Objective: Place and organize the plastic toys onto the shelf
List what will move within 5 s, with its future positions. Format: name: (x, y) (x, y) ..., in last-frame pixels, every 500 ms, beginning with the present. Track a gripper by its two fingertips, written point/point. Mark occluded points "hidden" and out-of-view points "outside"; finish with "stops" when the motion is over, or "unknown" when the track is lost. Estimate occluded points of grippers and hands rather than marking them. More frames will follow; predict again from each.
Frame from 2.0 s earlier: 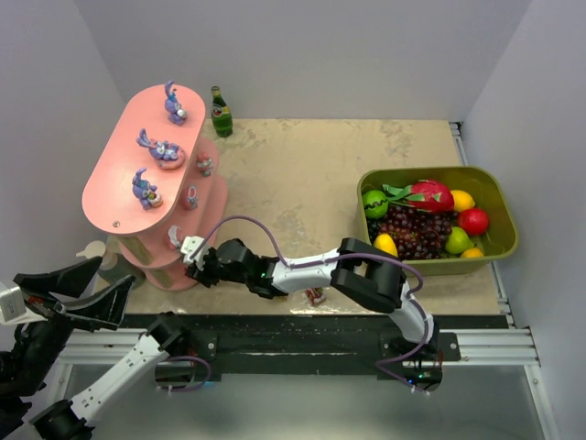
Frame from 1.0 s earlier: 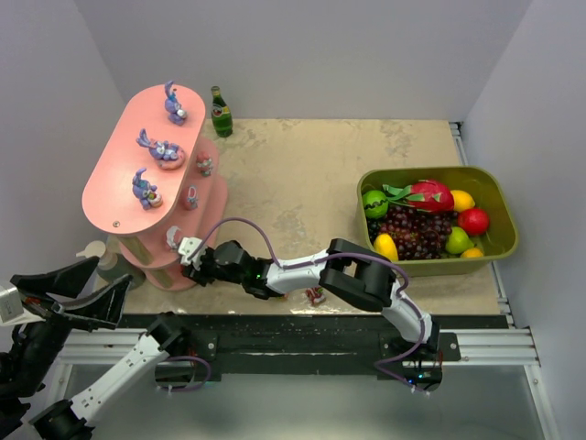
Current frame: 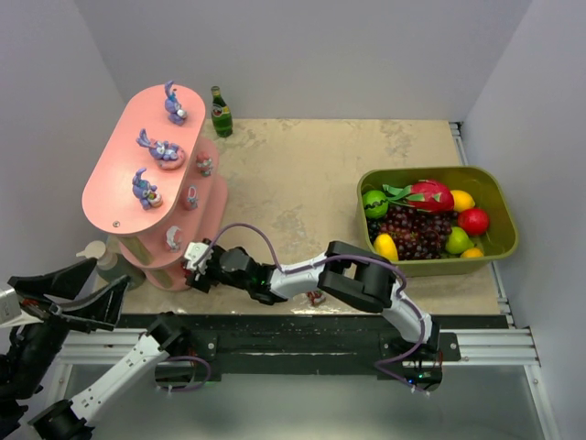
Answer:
red and green tart toy: hidden (280, 291) hidden hidden hidden hidden hidden hidden hidden (208, 238) (207, 238)
robot's left gripper: (95, 258)/(127, 274) (88, 260)/(119, 277) (104, 259)/(135, 275) (92, 264)/(122, 280) stops
robot's right gripper: (185, 276)/(195, 253) (201, 260)/(217, 239) (259, 275)/(282, 267) (272, 287)/(293, 282) (272, 290)/(281, 288) (257, 280)/(264, 278) (225, 246)/(232, 242) (207, 232)/(214, 228) (206, 233)/(213, 229) stops

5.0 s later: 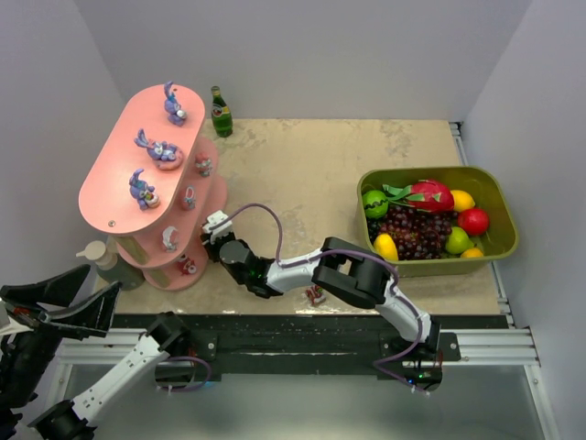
robot's left gripper: (88, 265)/(118, 280) (87, 264)/(117, 279) (86, 265)/(116, 280) (86, 265)/(116, 280) (86, 265)/(116, 280) (85, 264)/(116, 279) (85, 264)/(116, 279) (84, 265)/(114, 280) (87, 266)/(116, 282) (112, 263)/(140, 281) (113, 264)/(140, 282)
robot's right gripper: (203, 235)/(210, 230) (199, 237)/(205, 233) (194, 241)/(208, 231) (196, 241)/(210, 231) (200, 239)/(210, 232) (203, 232)/(210, 227) (201, 230)/(208, 225) (204, 232)/(223, 220) (253, 230)/(278, 226) (314, 274)/(336, 272) (310, 283)/(325, 282)

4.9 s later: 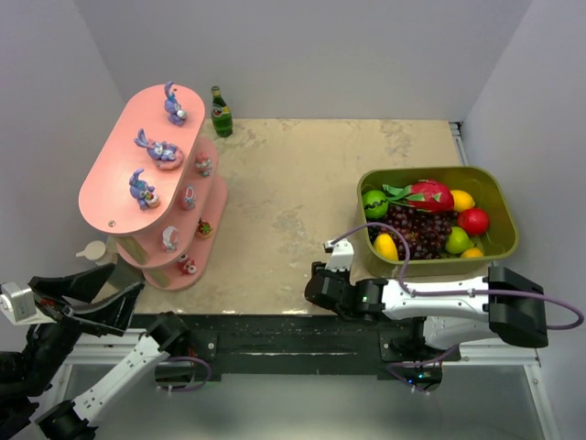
red and white cake slice toy: hidden (306, 294) (278, 282) hidden hidden hidden hidden hidden hidden hidden hidden
robot's left gripper: (113, 264)/(140, 281) (107, 266)/(133, 284) (105, 266)/(131, 285) (105, 266)/(132, 284) (106, 266)/(132, 284) (106, 266)/(132, 284) (105, 266)/(132, 284) (104, 266)/(130, 284) (99, 268)/(125, 287) stops
robot's right gripper: (312, 282)/(327, 281) (302, 282)/(308, 280) (265, 285)/(268, 280) (252, 275)/(257, 259) (249, 267)/(269, 251) (258, 278)/(281, 275) (250, 273)/(274, 272) (251, 266)/(272, 264) (246, 267)/(263, 261) (240, 271)/(265, 261) (248, 269)/(262, 266)

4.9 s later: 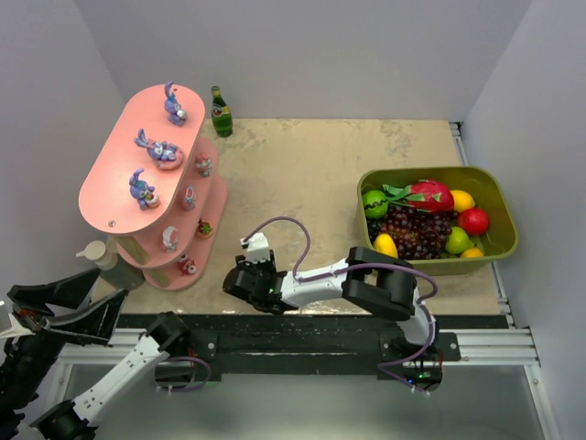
robot's right gripper: (248, 270)/(263, 266) (255, 247)/(270, 241) (229, 202)/(241, 191) (222, 210)/(231, 197) (218, 214)/(226, 202) (215, 212)/(224, 200) (207, 211)/(216, 199) (208, 211)/(217, 199) (209, 210)/(218, 198) stops

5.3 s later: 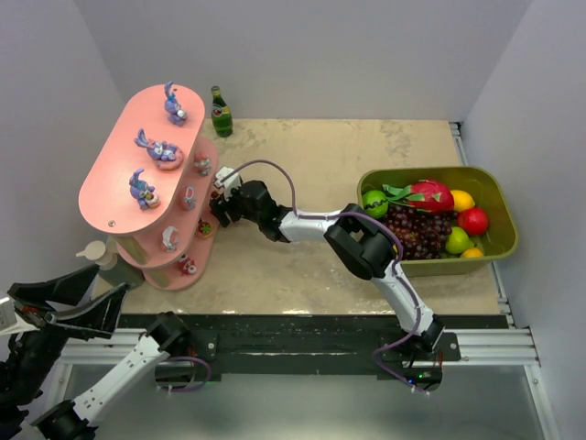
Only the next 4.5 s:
robot's left gripper: (97, 265)/(125, 282) (93, 266)/(121, 283) (93, 266)/(121, 283) (93, 266)/(121, 283) (91, 267)/(119, 284) (89, 268)/(117, 285) (89, 268)/(117, 286) (81, 271)/(108, 288) (60, 286)/(85, 293) (64, 289)/(89, 295)
robot's right gripper: (211, 211)/(225, 195) (216, 203)/(226, 195) (222, 206)/(225, 205) (220, 209)/(223, 209) (220, 206)/(222, 206) (221, 202)/(224, 201) (222, 199)/(224, 199) (235, 205)/(238, 205) (260, 194)/(274, 192) (296, 226)/(321, 221)

